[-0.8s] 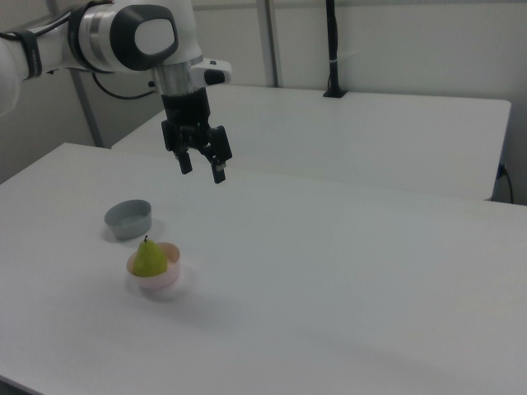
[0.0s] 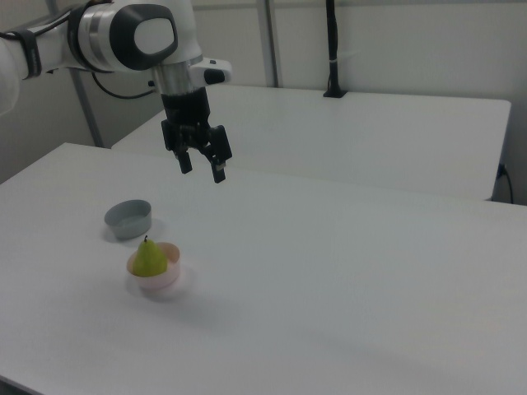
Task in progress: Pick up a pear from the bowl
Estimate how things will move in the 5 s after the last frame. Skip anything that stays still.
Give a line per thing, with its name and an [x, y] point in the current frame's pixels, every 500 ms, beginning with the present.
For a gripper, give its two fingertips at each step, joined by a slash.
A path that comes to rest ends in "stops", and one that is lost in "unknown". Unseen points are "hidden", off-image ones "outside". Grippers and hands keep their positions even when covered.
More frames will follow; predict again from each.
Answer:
green pear: [149, 259] [149, 259] [149, 259] [149, 259] [149, 259] [149, 259] [149, 259] [149, 259] [144, 258] [146, 258] [155, 250]
gripper: [220, 181]/[189, 173] [217, 181]/[187, 171] [214, 180]/[182, 171] [185, 172]/[152, 165] [163, 174]/[128, 169] [160, 219]/[126, 216] [171, 248]/[137, 247] [163, 257]/[130, 258] [161, 265]/[134, 266] [163, 266]/[136, 267] [167, 251]/[140, 252]

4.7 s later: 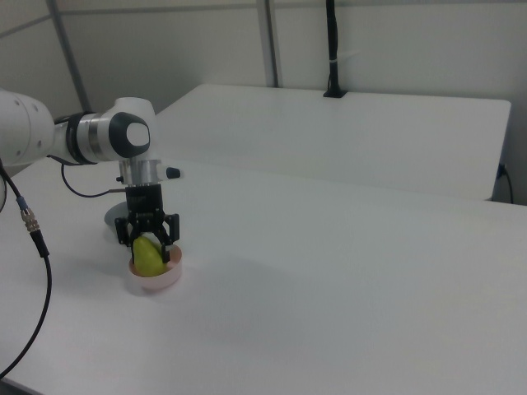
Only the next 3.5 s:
green pear: [147, 258] [163, 242] [179, 226] [196, 218] [217, 243] [229, 259] [234, 267] [234, 267]
gripper: [166, 262]/[139, 263] [158, 235]/[131, 236] [163, 218]/[134, 217] [216, 225]/[187, 219] [237, 253]/[209, 246] [248, 271]/[219, 264] [253, 271]/[218, 263] [247, 223]/[213, 215]

